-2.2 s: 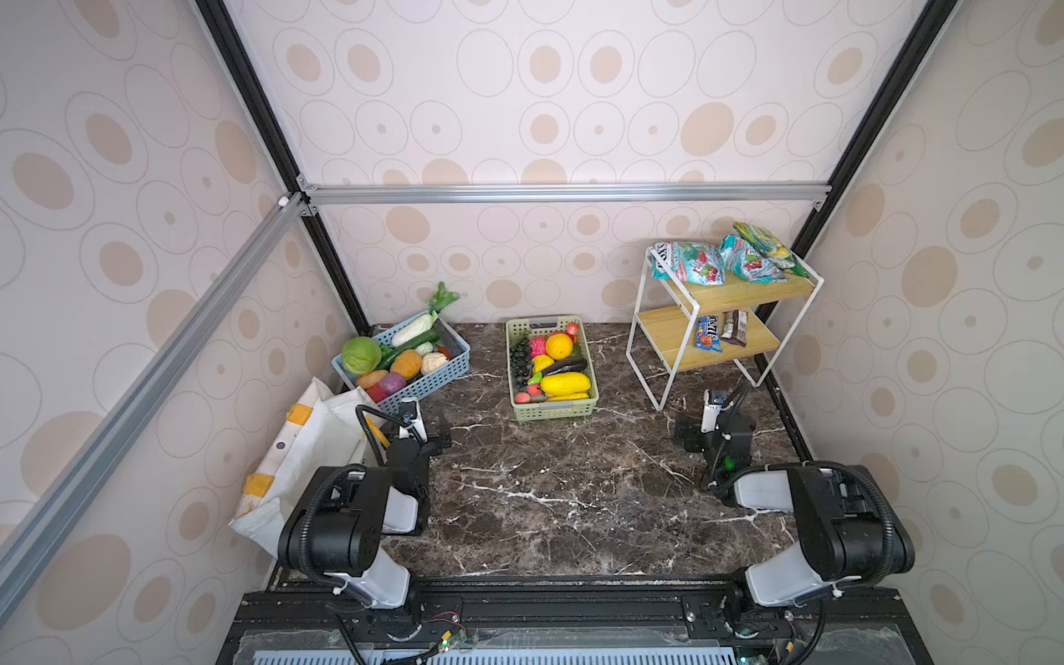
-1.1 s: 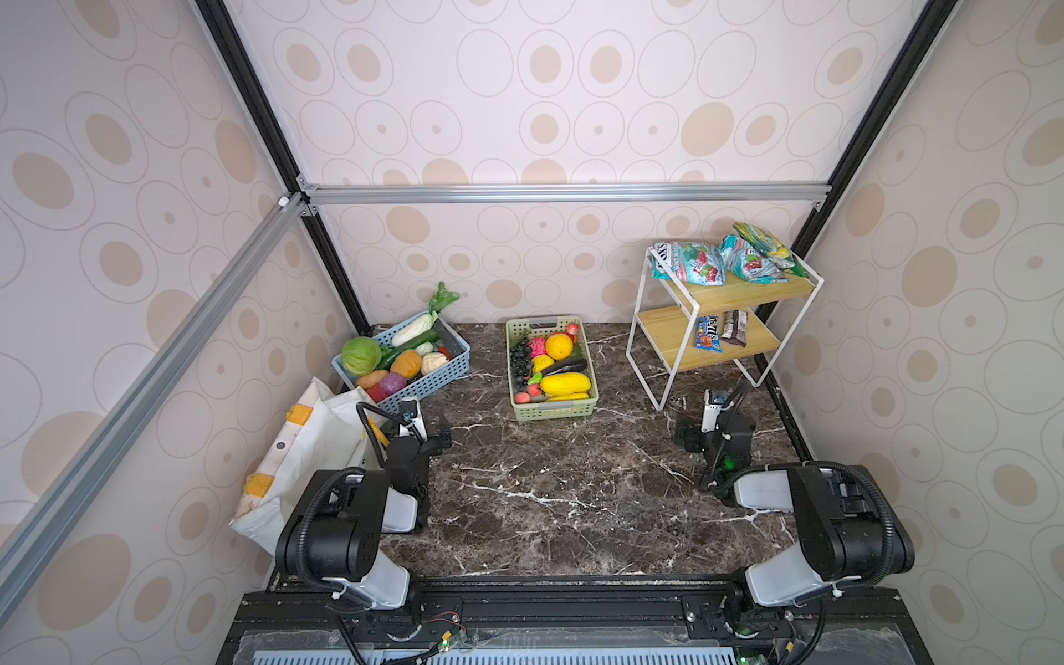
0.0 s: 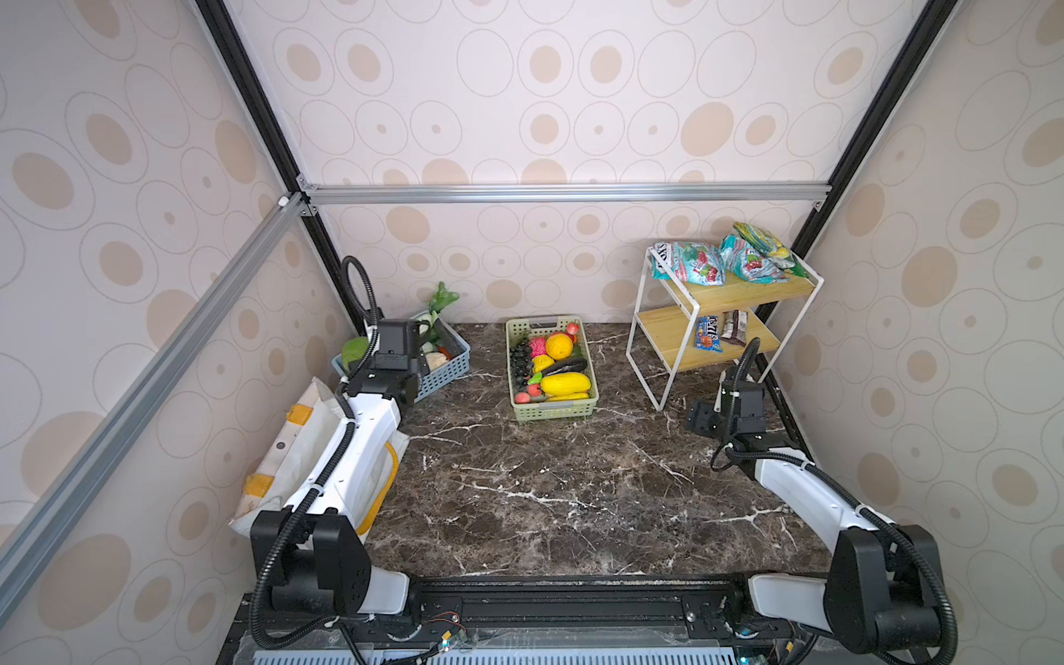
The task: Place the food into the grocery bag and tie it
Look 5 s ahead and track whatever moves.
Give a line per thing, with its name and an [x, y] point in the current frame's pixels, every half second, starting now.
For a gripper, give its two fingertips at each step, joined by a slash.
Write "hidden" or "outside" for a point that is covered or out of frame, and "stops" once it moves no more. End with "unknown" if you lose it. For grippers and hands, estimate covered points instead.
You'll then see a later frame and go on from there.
white grocery bag with yellow handles: [319, 470] [319, 471] [319, 472] [326, 473] [336, 474] [401, 478] [476, 479] [540, 481] stops
left gripper: [416, 376]/[412, 396] [407, 394]/[405, 410] [399, 412]/[397, 423] [403, 422]/[401, 431] [414, 427]/[412, 434] [474, 427]/[471, 433] [546, 437]/[542, 442] [610, 442]/[605, 450] [608, 404]/[599, 425] [568, 346]/[563, 371] [547, 338]/[540, 360]
right gripper: [693, 407]/[690, 427] [686, 410]/[682, 430] [678, 413]/[675, 433] [674, 414]/[670, 434] [672, 414]/[669, 435] [670, 413]/[667, 435] [671, 412]/[668, 434] [671, 411]/[668, 434] [669, 415]/[665, 439] [662, 420]/[659, 444] [646, 419]/[645, 444]

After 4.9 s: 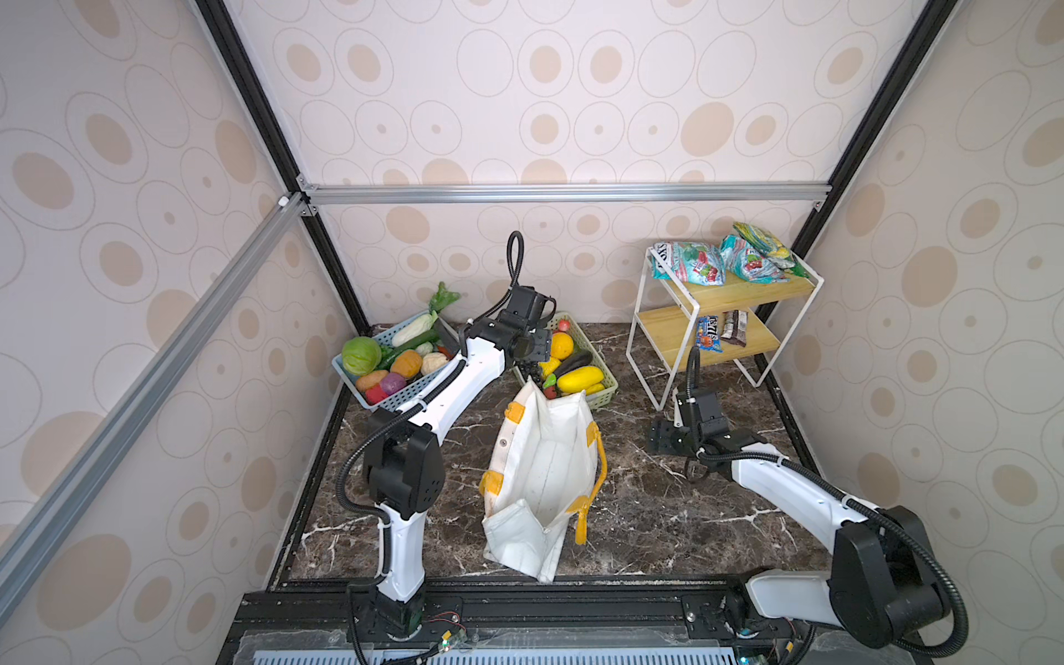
white grocery bag with yellow handles: [540, 482] [540, 482] [540, 482] [530, 480] [500, 480] stops
left gripper: [549, 339]/[542, 361] [542, 336]/[534, 356] [540, 332]/[532, 352] [538, 332]/[530, 352] [530, 328]/[523, 348] [533, 330]/[525, 349] [545, 337]/[535, 357] [562, 337]/[552, 357] [571, 337]/[558, 357] stops
right gripper: [653, 424]/[652, 449] [627, 404]/[625, 430] [595, 424]/[595, 452] [561, 429]/[563, 448] [512, 421]/[517, 437] [543, 411]/[549, 434] [589, 406]/[593, 431] [598, 410]/[601, 435] stops

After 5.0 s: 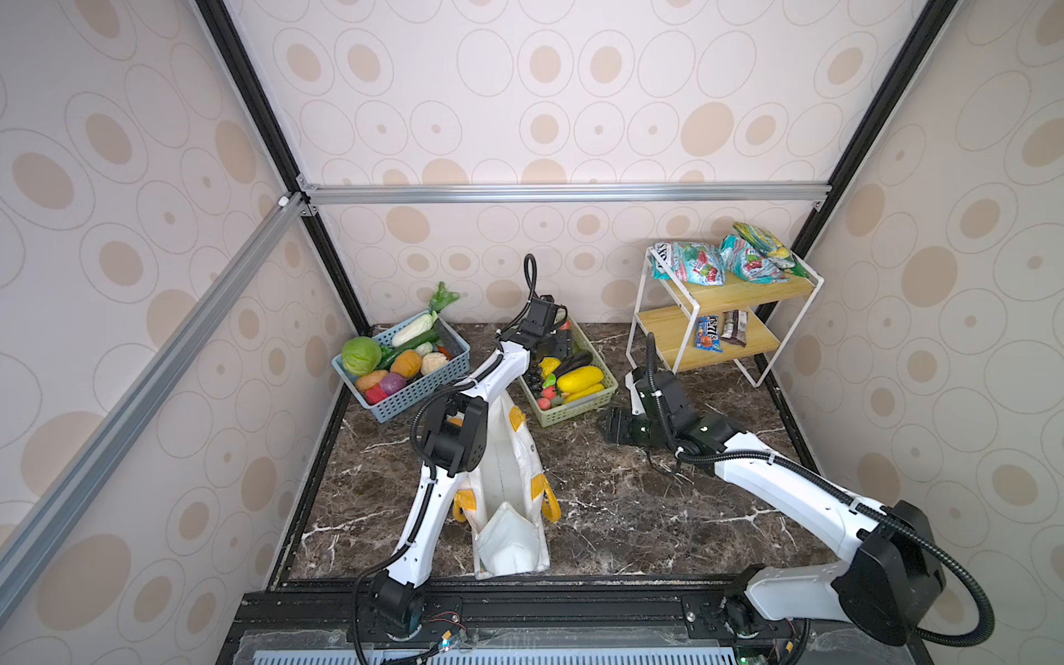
left gripper: [574, 339]/[560, 359] [575, 341]/[562, 361] [572, 334]/[560, 356] [565, 316]/[559, 339] [554, 318]/[549, 344] [534, 336]/[529, 364] [521, 364]/[515, 393] [510, 400]/[503, 430] [516, 432]/[507, 461] [520, 450]/[512, 479] [519, 462]/[510, 489]
right gripper: [604, 412]/[605, 441] [605, 414]/[605, 442] [605, 416]/[605, 442] [603, 416]/[603, 444] [598, 416]/[599, 444] [588, 413]/[590, 439] stops

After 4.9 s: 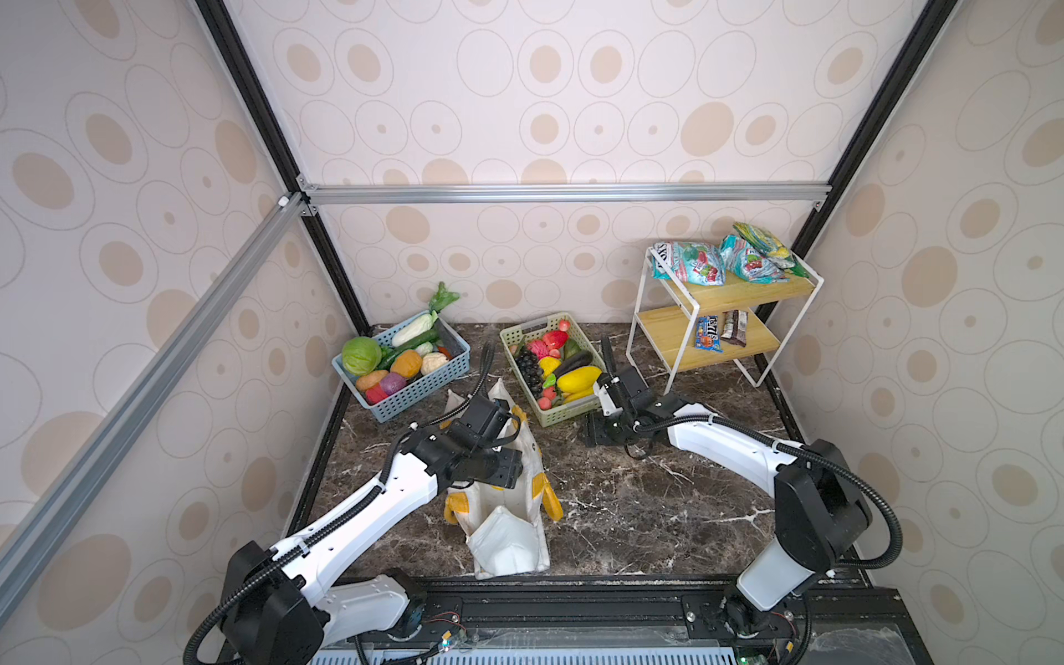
round orange fruit: hidden [494, 489] [499, 489] [497, 479] hidden hidden hidden [505, 456] stops
left gripper: [520, 459]/[510, 487] [517, 469]/[507, 495] [520, 468]/[512, 494] [521, 460]/[514, 484] [522, 452]/[515, 477] [525, 446]/[518, 472] [529, 441]/[523, 467] [533, 432]/[527, 461] [536, 411]/[531, 443] [545, 377]/[540, 410] [577, 351]/[571, 382]
right gripper: [583, 416]/[587, 442] [585, 417]/[588, 446] [585, 421]/[589, 448] [587, 424]/[591, 451] [591, 425]/[593, 452] [594, 426]/[596, 453] [597, 427]/[598, 455] [598, 427]/[600, 456] [597, 426]/[599, 453] [601, 424]/[602, 451] [617, 424]/[618, 451]

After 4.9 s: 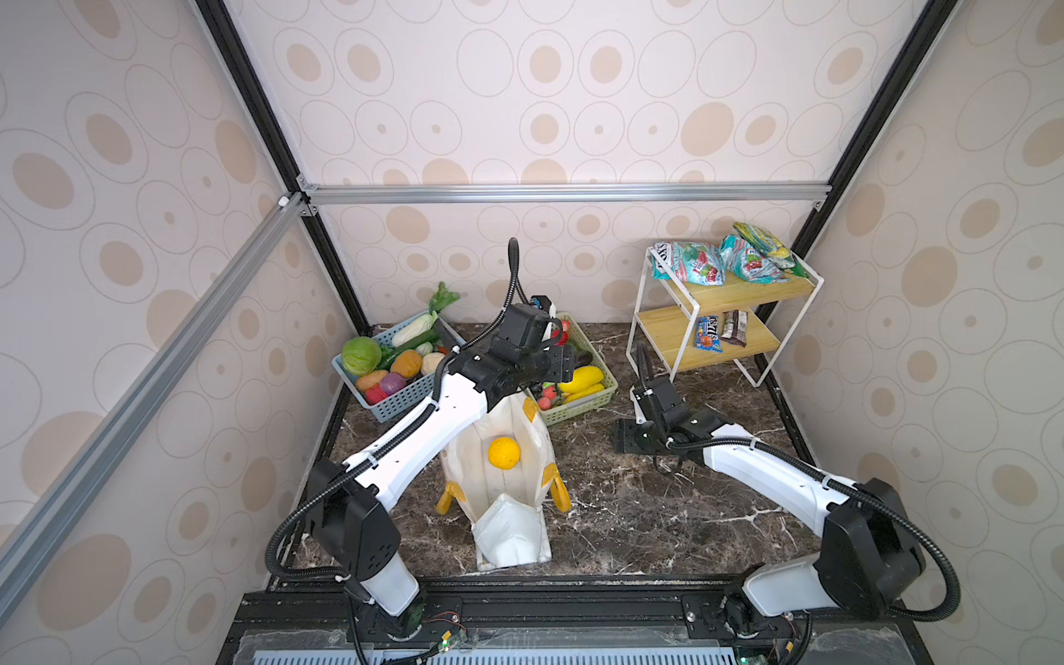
oblong yellow mango: [580, 379] [580, 379] [580, 379] [580, 379] hidden hidden hidden hidden hidden [575, 354] [568, 352]
left gripper: [574, 351]/[569, 382] [600, 351]/[590, 377] [603, 362]/[590, 388] [605, 369]/[590, 394] [601, 371]/[587, 394] [599, 370]/[586, 392] [600, 365]/[588, 386] [601, 360]/[589, 381] [601, 353]/[589, 374] [596, 344]/[585, 367] [584, 341]/[574, 367]
right gripper: [615, 424]/[617, 451] [627, 427]/[627, 456] [630, 429]/[630, 457] [633, 431]/[633, 457] [637, 433]/[637, 459] [638, 434]/[638, 461] [636, 435]/[636, 461] [634, 435]/[634, 462] [632, 434]/[632, 461] stops

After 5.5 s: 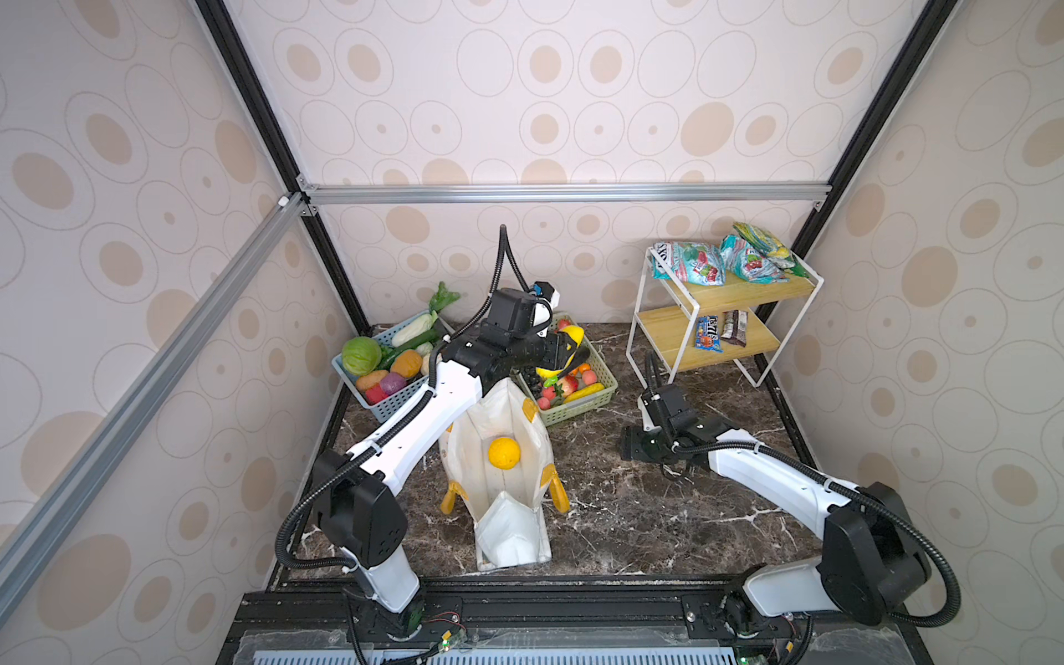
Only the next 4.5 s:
white grocery bag with yellow handles: [500, 472] [500, 472] [500, 472] [500, 472] [500, 472] [500, 472] [500, 472] [495, 455] stops
oblong yellow mango: [560, 351] [534, 362] [516, 384] [507, 408] [502, 430] [502, 444] [499, 453] [492, 455] hidden [494, 454]
left gripper: [572, 339]/[564, 367] [545, 351]/[537, 381] [529, 372]/[520, 402] [520, 396]/[511, 426] [516, 415]/[506, 444] [517, 428]/[508, 455] [514, 432]/[507, 459] [511, 436]/[504, 463] [514, 437]/[508, 466] [519, 424]/[514, 454]
right gripper: [623, 431]/[623, 457] [619, 427]/[619, 454] [614, 424]/[614, 450] [609, 421]/[609, 448] [605, 420]/[605, 447] [605, 418]/[605, 444] [605, 417]/[605, 444] [605, 419]/[605, 445] [606, 419]/[606, 446] [608, 410]/[608, 436]

